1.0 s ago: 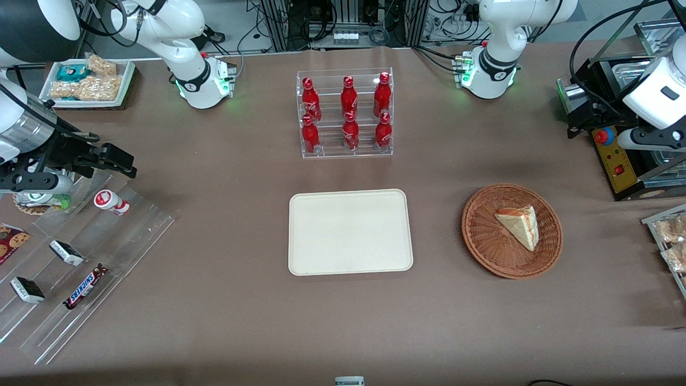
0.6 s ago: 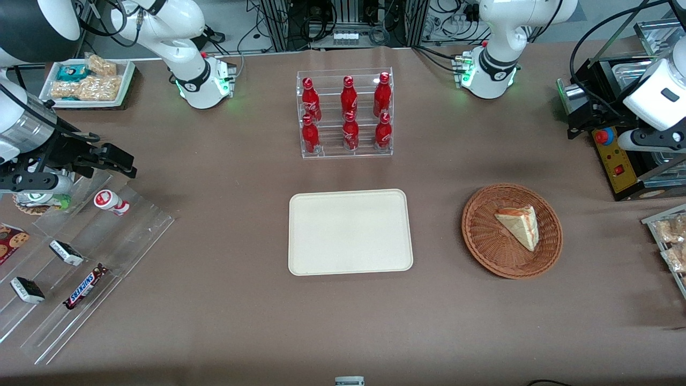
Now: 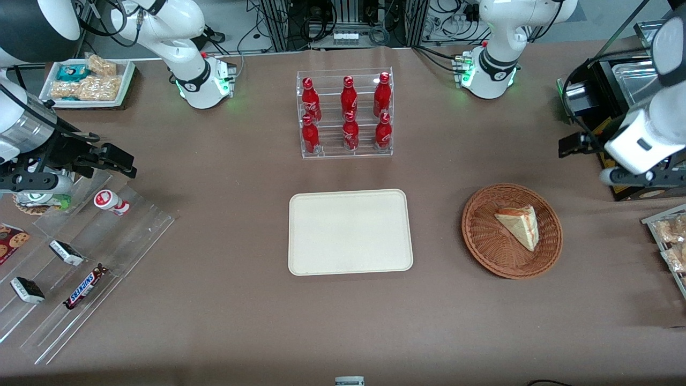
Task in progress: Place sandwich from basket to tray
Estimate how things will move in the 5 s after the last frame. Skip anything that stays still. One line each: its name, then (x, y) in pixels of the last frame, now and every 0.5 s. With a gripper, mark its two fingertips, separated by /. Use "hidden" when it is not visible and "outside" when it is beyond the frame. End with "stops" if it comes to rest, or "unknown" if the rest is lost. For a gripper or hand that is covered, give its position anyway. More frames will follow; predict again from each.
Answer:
triangular sandwich: (520, 226) (520, 226) (520, 226) (520, 226) (517, 227) (483, 232) (449, 238) (410, 240) (360, 236) (344, 235) (347, 236)
gripper: (562, 153)/(604, 154) (543, 197)/(579, 195) (530, 220)/(556, 202) (524, 228)/(543, 206) (520, 228)/(531, 211) (525, 223)/(528, 218) (491, 222)/(494, 219) (402, 233)/(407, 232) (352, 228)/(356, 228) (345, 222)/(349, 222) (350, 225)/(354, 224)

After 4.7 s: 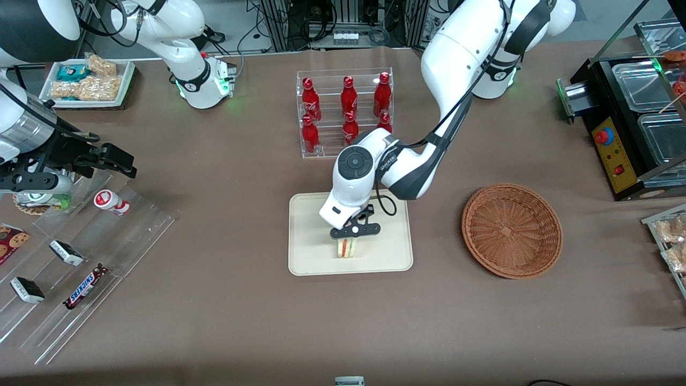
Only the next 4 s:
gripper: (347, 223)/(351, 223) (351, 225)/(355, 224) (344, 225)/(366, 221) (373, 212)/(410, 204) (455, 221)/(492, 212) (520, 195)/(559, 191) (561, 159)/(607, 163) (579, 153)/(624, 159) unknown

